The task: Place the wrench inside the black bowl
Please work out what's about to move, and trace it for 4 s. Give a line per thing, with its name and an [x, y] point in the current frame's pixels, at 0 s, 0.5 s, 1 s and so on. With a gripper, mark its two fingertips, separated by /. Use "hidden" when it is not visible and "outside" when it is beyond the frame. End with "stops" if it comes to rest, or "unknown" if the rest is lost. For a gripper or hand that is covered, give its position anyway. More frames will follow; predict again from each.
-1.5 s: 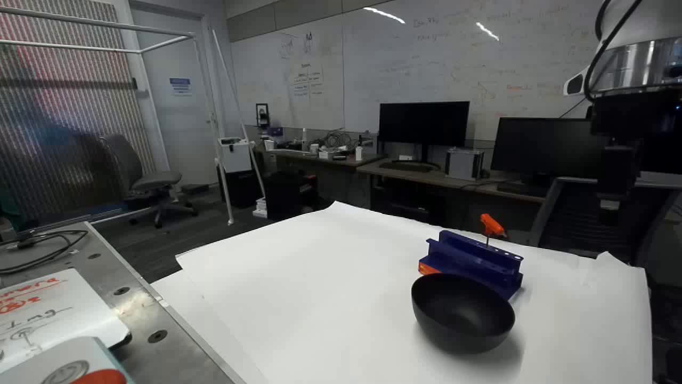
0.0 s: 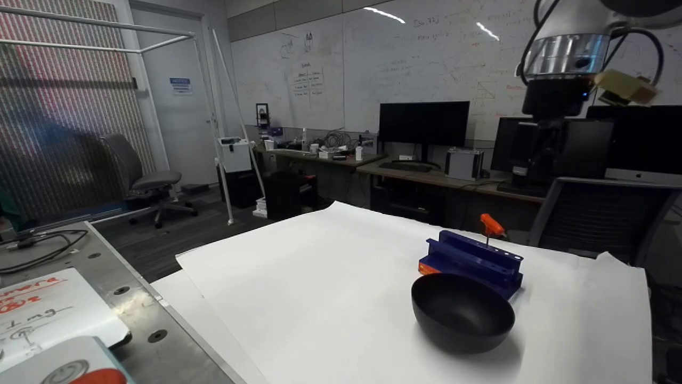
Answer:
orange T-handle wrench: [491, 233] [491, 233] [491, 233] [492, 233] [494, 230] [498, 196] [499, 182] [493, 233] [484, 274]
gripper: [540, 181]/[519, 190] [503, 190]/[477, 198] [504, 211]/[477, 218] [500, 229]/[485, 233] [495, 230]/[489, 232] [498, 197]/[491, 199] [503, 177]/[495, 176] [497, 233]/[488, 230] [491, 276]/[482, 274]

